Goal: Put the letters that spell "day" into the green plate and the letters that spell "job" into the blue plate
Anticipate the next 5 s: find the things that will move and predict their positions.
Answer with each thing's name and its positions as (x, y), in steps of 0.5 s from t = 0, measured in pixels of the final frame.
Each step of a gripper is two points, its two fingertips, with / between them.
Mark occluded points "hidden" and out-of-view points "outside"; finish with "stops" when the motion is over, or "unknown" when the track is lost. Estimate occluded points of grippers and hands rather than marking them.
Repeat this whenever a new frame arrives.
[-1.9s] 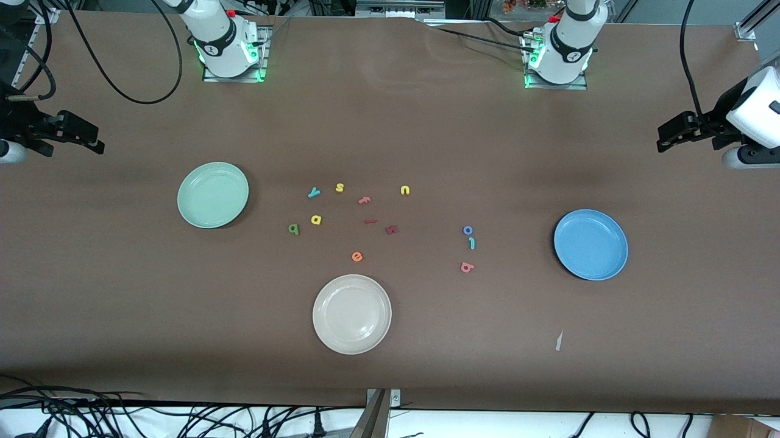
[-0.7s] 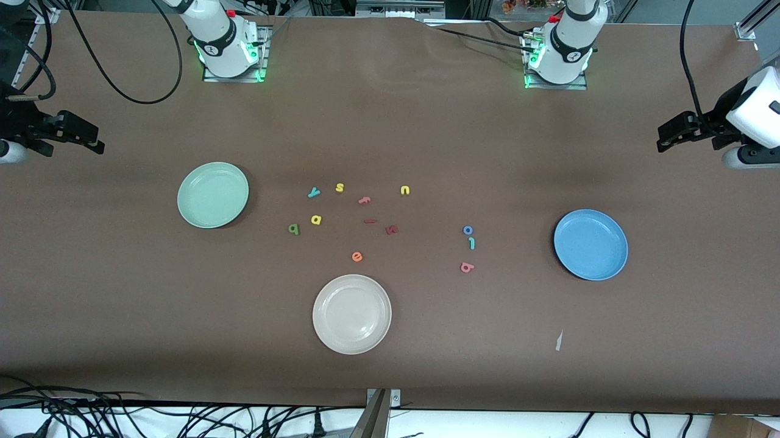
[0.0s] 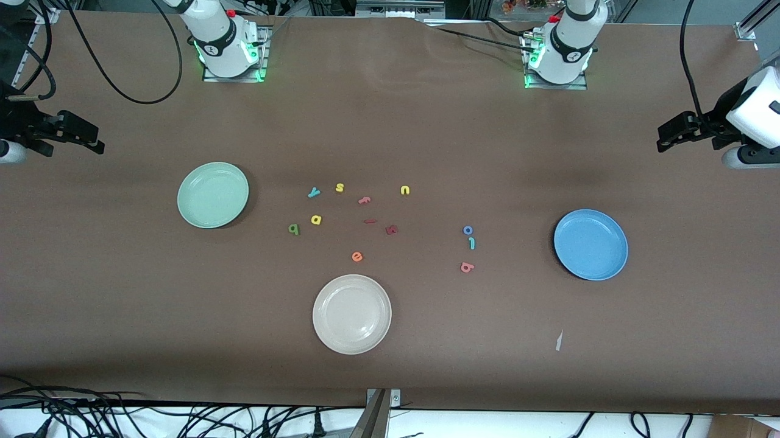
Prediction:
robot's right gripper: (54, 152)/(101, 150) (54, 152)/(101, 150) (54, 152)/(101, 150) (54, 152)/(101, 150) (54, 152)/(101, 150) (55, 152)/(101, 149) (56, 150)/(102, 148) (56, 150)/(103, 147) (57, 150)/(103, 148) (63, 163)/(109, 160) (108, 164)/(153, 159)

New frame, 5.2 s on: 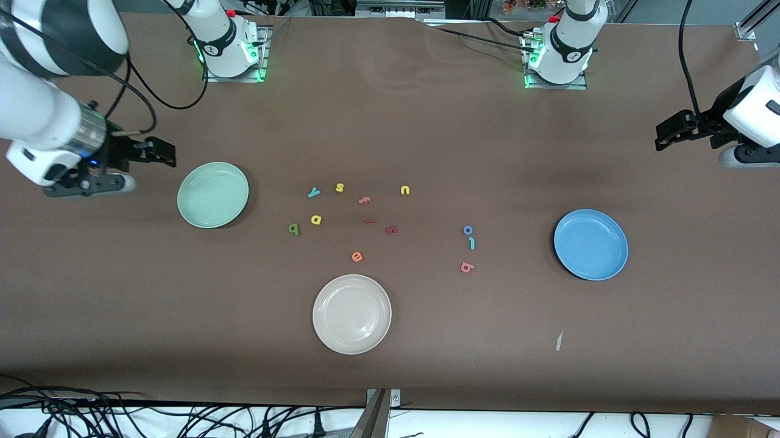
green letter d: (294, 229) (294, 229) (294, 229) hidden hidden hidden hidden (216, 200) (217, 202) hidden (217, 202)
robot's left gripper: (659, 145)/(709, 143) (659, 145)/(709, 143) (658, 145)/(709, 143) (654, 143)/(705, 143) (645, 144)/(692, 145) (601, 172)/(646, 177) (538, 207)/(577, 213) (505, 216)/(540, 223) (484, 223)/(516, 231) (464, 230)/(494, 239) (459, 241)/(486, 248)
robot's right gripper: (129, 168)/(172, 163) (216, 207)/(253, 202) (257, 222)/(284, 220) (276, 226)/(298, 225) (282, 230)/(298, 229) (285, 230)/(294, 230) (214, 220)/(224, 219) (205, 199)/(218, 198) (205, 204)/(240, 200) (268, 213)/(301, 219) (297, 215)/(323, 227)

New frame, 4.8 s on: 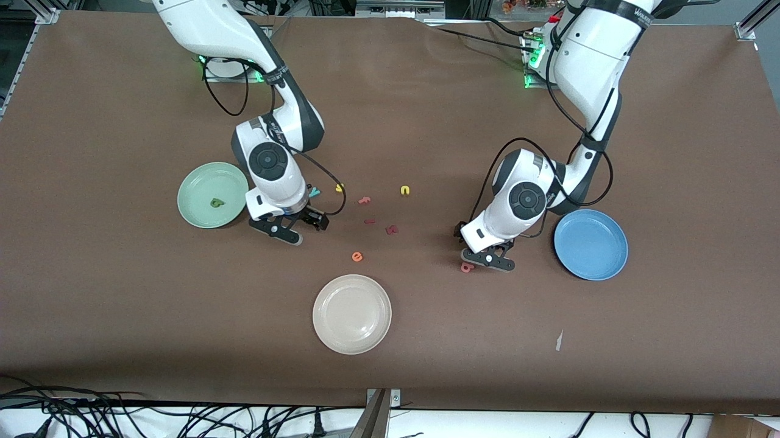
yellow letter a: hidden (316, 219) (316, 219) (289, 223) (241, 212) (206, 187) (210, 181) hidden (210, 181) stops
robot's left gripper: (461, 238)/(488, 246) (460, 242)/(482, 248) (463, 243)/(479, 247) (465, 244)/(478, 248) (468, 244)/(478, 247) (472, 243)/(475, 244) (514, 247)/(518, 248) (587, 250)/(591, 251) (568, 244)/(586, 251) (496, 229)/(516, 234) (455, 214)/(475, 218)
robot's right gripper: (288, 216)/(317, 228) (308, 215)/(327, 222) (312, 215)/(325, 221) (300, 221)/(308, 224) (231, 213)/(241, 214) (196, 178)/(206, 179) (193, 172)/(219, 174) (236, 175)/(267, 186) (291, 176)/(309, 198) (308, 180)/(320, 197) (311, 185)/(319, 197)

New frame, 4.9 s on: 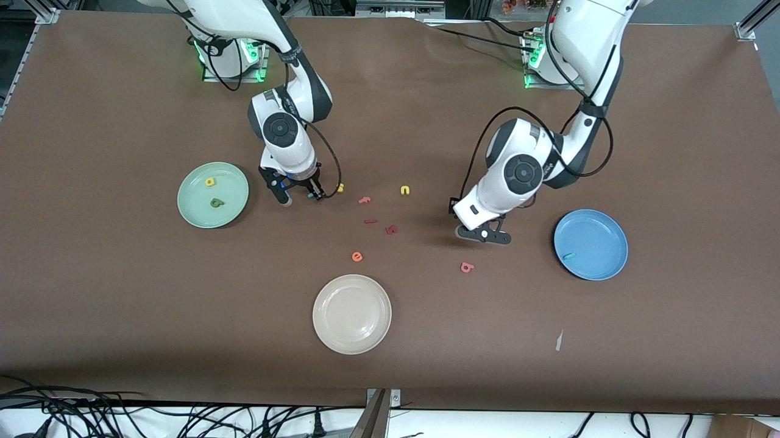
teal letter y: (313, 192) (313, 192) (269, 194) (252, 193) (236, 192) (222, 191) stops
robot's left gripper: (456, 214)/(476, 217) (460, 221)/(480, 224) (459, 222)/(479, 225) (459, 223)/(477, 226) (459, 225)/(477, 228) (464, 227)/(474, 229) (468, 231)/(477, 232) (524, 242)/(534, 244) (562, 234)/(577, 239) (544, 234)/(569, 244) (474, 246)/(499, 254)
robot's right gripper: (310, 184)/(319, 197) (314, 190)/(318, 195) (269, 189)/(275, 194) (225, 183)/(232, 186) (206, 177)/(232, 185) (190, 172)/(227, 178) (131, 159)/(176, 159) (77, 145)/(127, 147) (65, 132)/(113, 135) stops

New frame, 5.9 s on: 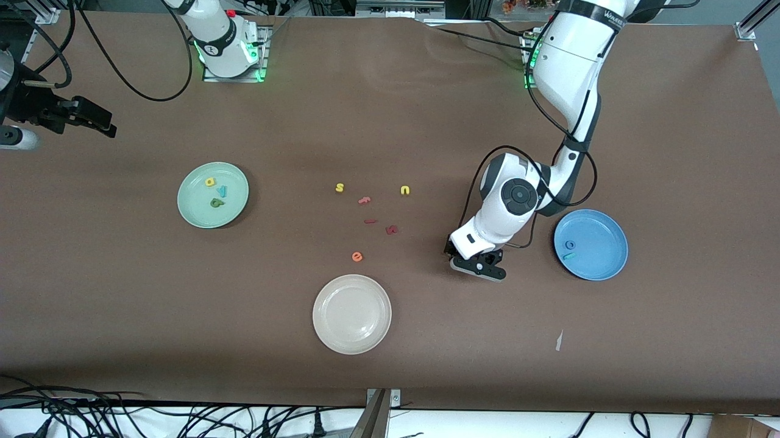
robot's left gripper: (451, 257)/(473, 264) (452, 262)/(475, 268) (452, 264)/(475, 271) (457, 268)/(471, 271) (459, 269)/(468, 272) (459, 269)/(468, 272) (500, 268)/(510, 270) (584, 250)/(595, 253) (590, 232)/(610, 238) (609, 207)/(644, 215) (633, 179)/(673, 191)

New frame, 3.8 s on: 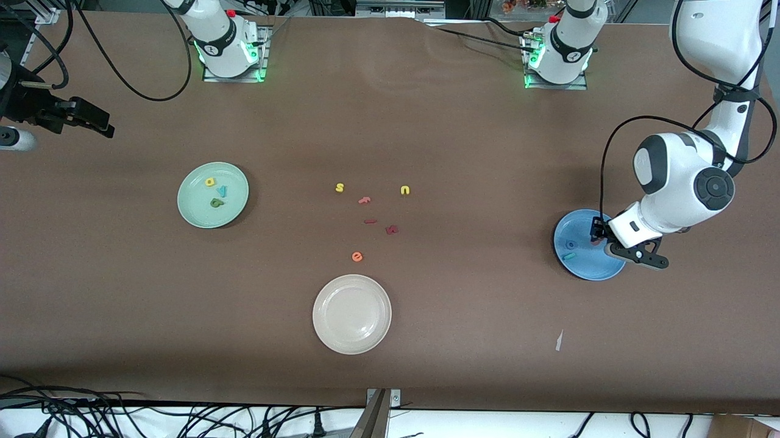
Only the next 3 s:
robot's left gripper: (593, 238)/(606, 242) (601, 214)/(636, 223) (622, 197)/(660, 207) (677, 133)/(728, 146) (657, 118)/(710, 120) (641, 147)/(693, 148) (635, 142)/(684, 143)

